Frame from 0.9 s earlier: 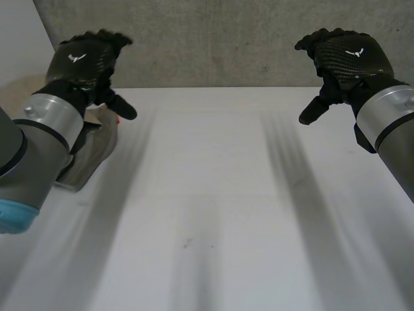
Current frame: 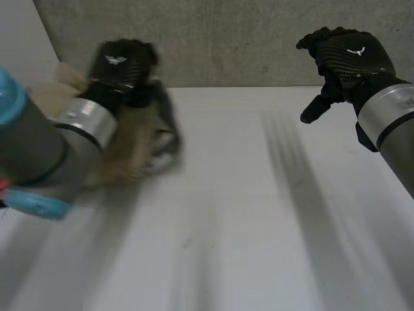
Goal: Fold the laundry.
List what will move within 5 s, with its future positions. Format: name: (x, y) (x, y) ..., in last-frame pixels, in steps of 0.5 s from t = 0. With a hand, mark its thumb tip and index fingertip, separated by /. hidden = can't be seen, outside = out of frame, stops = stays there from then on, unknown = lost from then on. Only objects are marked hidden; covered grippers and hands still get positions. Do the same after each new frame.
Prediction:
tan shorts: (107, 133) (207, 192) (207, 192) (208, 188) (213, 169) (212, 173) (215, 168) (224, 150) (230, 137) (232, 133) (224, 187)
left robot hand: (149, 94)/(155, 58) (197, 154)/(212, 83) (120, 250)/(138, 209) (131, 236)/(142, 208) (135, 185)/(143, 163) (142, 175)/(149, 153) (146, 154)/(152, 132) (144, 117)/(151, 95) (148, 113)/(155, 88) (158, 161)/(168, 126) (151, 239)/(176, 184)
right robot hand: (304, 119)/(298, 47) (314, 144)/(298, 76) (289, 272)/(256, 213) (267, 238)/(253, 206) (270, 184)/(262, 159) (272, 215)/(264, 178) (279, 206)/(270, 165) (296, 137)/(281, 104) (302, 108)/(286, 81) (295, 139)/(281, 115) (312, 216)/(288, 193)

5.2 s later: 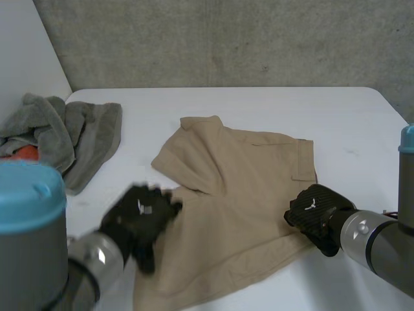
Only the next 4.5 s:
tan shorts: (221, 209) (221, 209) (220, 207) (218, 204) (223, 199) (223, 199) (226, 179) (226, 164) (226, 156) (226, 156)
left robot hand: (148, 270)/(179, 207) (164, 167)/(177, 137) (154, 168)/(165, 145) (147, 191)/(160, 155) (151, 267)/(164, 221) (158, 287)/(173, 253) (162, 174)/(172, 153) (167, 126)/(177, 90) (169, 126)/(180, 77) (165, 164)/(175, 109)
right robot hand: (319, 247)/(290, 224) (311, 251)/(285, 227) (310, 247)/(285, 222) (307, 234)/(285, 209) (309, 214)/(294, 196) (311, 214)/(298, 197) (308, 173)/(295, 153) (300, 138)/(290, 111) (297, 132)/(289, 104) (301, 165)/(295, 146)

